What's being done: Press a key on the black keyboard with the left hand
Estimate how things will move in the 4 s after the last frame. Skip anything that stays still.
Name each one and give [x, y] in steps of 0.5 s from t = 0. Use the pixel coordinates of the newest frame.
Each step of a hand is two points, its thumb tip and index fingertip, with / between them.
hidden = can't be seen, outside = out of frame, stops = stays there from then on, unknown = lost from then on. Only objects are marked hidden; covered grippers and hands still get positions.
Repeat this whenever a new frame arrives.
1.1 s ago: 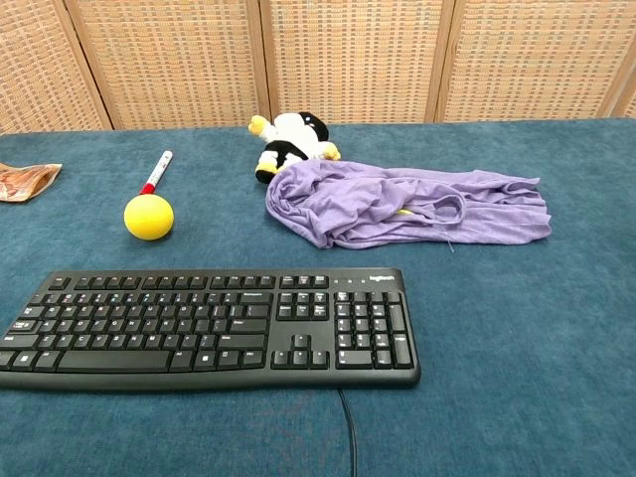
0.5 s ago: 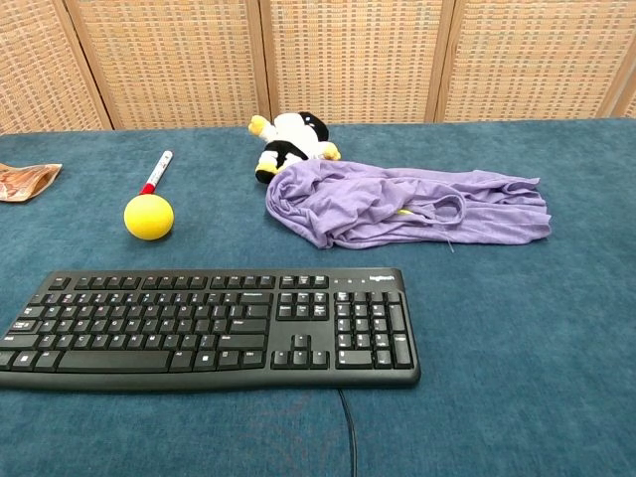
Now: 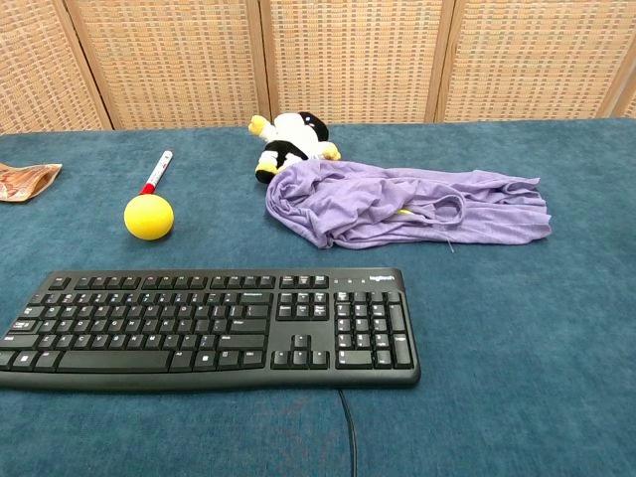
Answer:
left robot hand: outside outside [0, 248]/[26, 218] [0, 298]/[38, 272] [0, 340]/[63, 318] [0, 356]/[74, 333] [0, 360]/[79, 337] [1, 363]/[83, 340] [3, 366]/[85, 342]

